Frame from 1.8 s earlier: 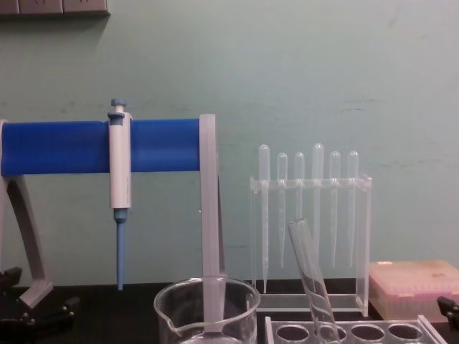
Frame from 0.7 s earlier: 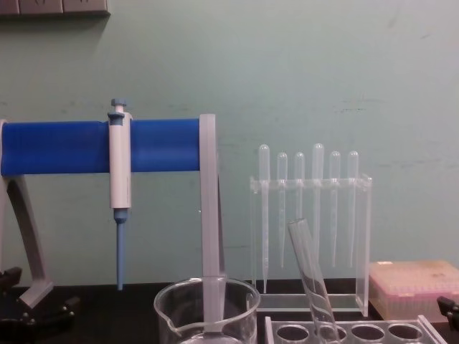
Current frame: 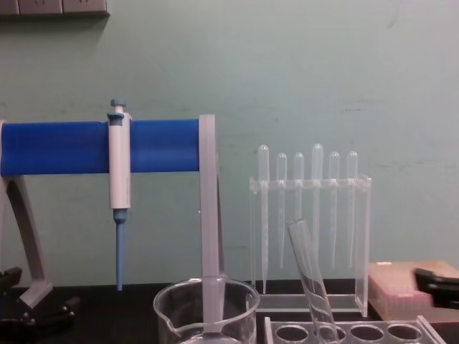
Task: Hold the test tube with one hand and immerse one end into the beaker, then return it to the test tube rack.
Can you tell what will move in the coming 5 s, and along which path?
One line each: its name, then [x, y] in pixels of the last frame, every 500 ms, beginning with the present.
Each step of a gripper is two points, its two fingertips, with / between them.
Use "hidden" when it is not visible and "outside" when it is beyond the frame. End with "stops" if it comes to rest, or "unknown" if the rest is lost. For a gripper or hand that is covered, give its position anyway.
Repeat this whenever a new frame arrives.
glass test tube: [323, 317] [323, 317] [323, 317] [323, 309] [323, 300] [328, 247] [330, 227] stops
robot's right gripper: [422, 281]/outside [318, 288]/[358, 254] [277, 289]/[315, 257] [282, 282]/[303, 263] [297, 244]/[307, 237] [312, 168]/[322, 164] stops

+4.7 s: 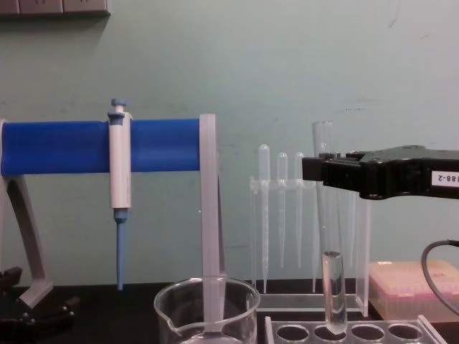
glass test tube: [330, 229] [330, 229] [330, 229] [330, 229] [316, 208] [262, 179] [210, 223] [207, 289] [208, 298] stops
robot's right gripper: [311, 170]/[322, 166] [311, 170]/[322, 166] [311, 170]/[322, 166] [311, 170]/[322, 166] [309, 165]/[319, 160] [244, 98]/[256, 96] [186, 163]/[198, 159] [189, 244]/[201, 237] stops

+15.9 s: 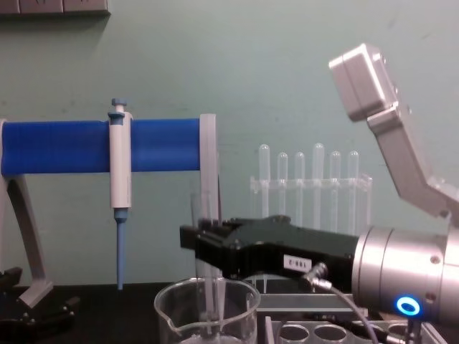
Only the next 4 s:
glass test tube: [208, 292] [209, 198] [287, 148] [336, 257] [333, 285] [329, 307] [325, 316] [321, 320] [321, 320]
robot's right gripper: [188, 237]/[200, 230] [188, 142]/[201, 137] [268, 89]/[281, 85] [322, 198]/[333, 193] [319, 227]/[330, 221] [309, 258]/[320, 250] [325, 285]/[353, 264] [440, 293]/outside [458, 324]/outside

